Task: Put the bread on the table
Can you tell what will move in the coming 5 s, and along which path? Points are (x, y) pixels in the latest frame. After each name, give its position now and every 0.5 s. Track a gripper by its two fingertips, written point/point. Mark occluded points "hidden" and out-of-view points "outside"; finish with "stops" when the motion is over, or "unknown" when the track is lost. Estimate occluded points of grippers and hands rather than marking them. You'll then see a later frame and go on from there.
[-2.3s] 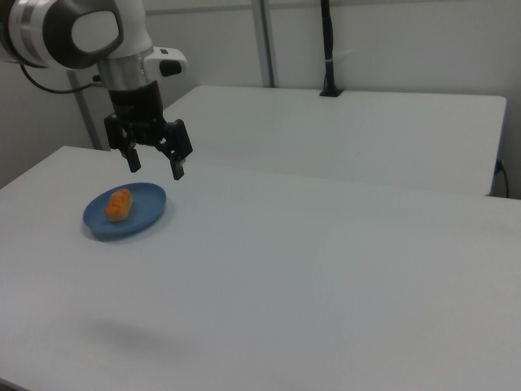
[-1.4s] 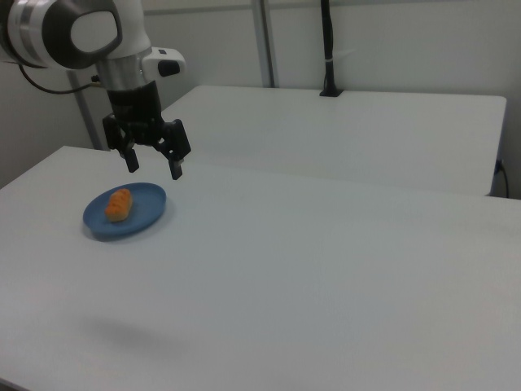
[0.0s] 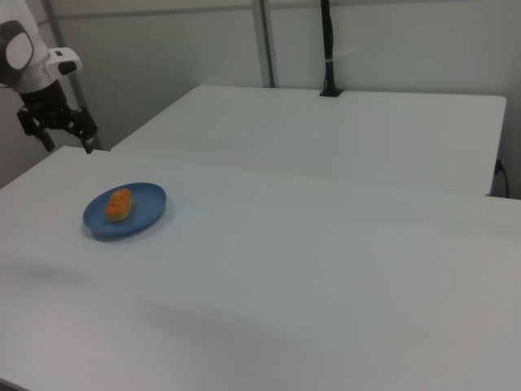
bread roll: (119, 205) (119, 205) (119, 205) (119, 205) (119, 205) (120, 205) (120, 203) (120, 192) (137, 182) (169, 174) (201, 166)
gripper: (89, 150)/(53, 148) (103, 152)/(69, 149) (112, 172)/(80, 172) (123, 188)/(92, 187) (131, 202)/(101, 202) (134, 207)/(106, 209) (129, 209)/(115, 209) (127, 204)/(117, 204) (121, 177)/(111, 178) (122, 164)/(112, 165) (187, 164)/(178, 164)

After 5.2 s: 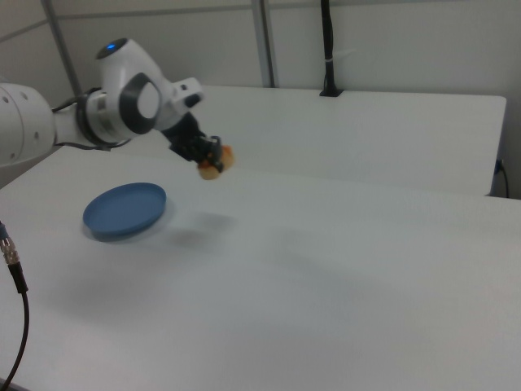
bread roll: (216, 162) (285, 185) (323, 206) (345, 226) (368, 246) (371, 252) (371, 257) stops
gripper: (221, 169)/(212, 169) (295, 191)/(283, 191) (348, 216)/(335, 215) (372, 238)/(359, 236) (376, 256)/(362, 254) (379, 259)/(360, 256) (386, 260)/(350, 255) (387, 250)/(350, 245) (361, 207)/(325, 204) (309, 183)/(273, 178) (228, 172)/(194, 166)

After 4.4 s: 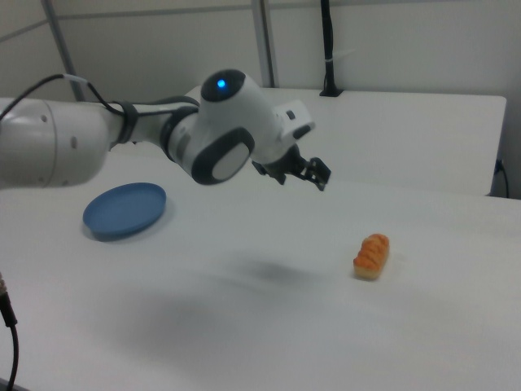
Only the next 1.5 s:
gripper: (322, 187)/(286, 182) (246, 174)/(212, 168) (183, 170)/(150, 165) (170, 171)/(135, 165)

